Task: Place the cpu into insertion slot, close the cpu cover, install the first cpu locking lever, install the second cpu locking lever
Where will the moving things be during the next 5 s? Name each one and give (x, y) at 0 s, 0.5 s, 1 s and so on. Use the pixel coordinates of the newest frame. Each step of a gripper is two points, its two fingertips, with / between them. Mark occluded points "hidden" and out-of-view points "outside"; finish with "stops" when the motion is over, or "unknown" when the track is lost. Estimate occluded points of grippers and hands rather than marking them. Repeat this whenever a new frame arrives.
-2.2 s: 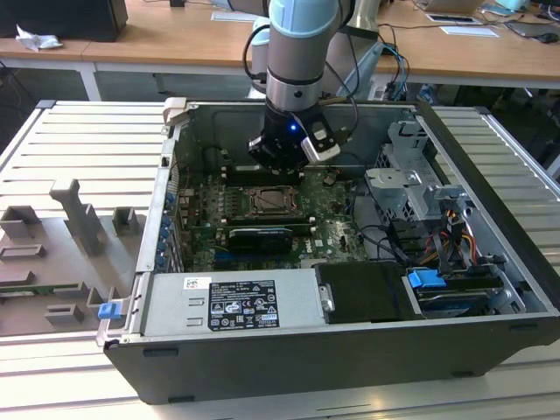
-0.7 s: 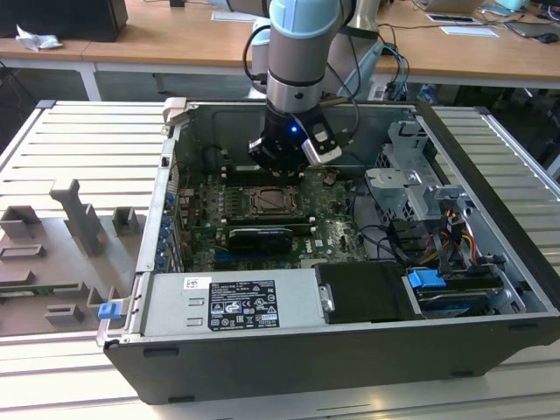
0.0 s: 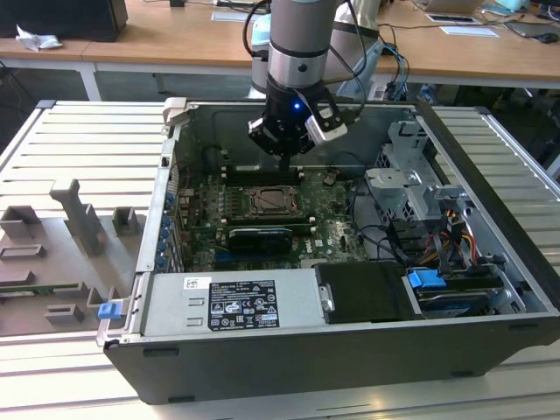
gripper: (284, 175)/(283, 175) (285, 174)/(284, 174) (285, 177)/(285, 177) (285, 181)/(285, 181) (286, 189)/(285, 189) (286, 199)/(286, 199) (287, 207)/(286, 207) (278, 209)/(278, 209) (266, 211)/(266, 211) (263, 216)/(263, 216) (260, 217)/(259, 217)

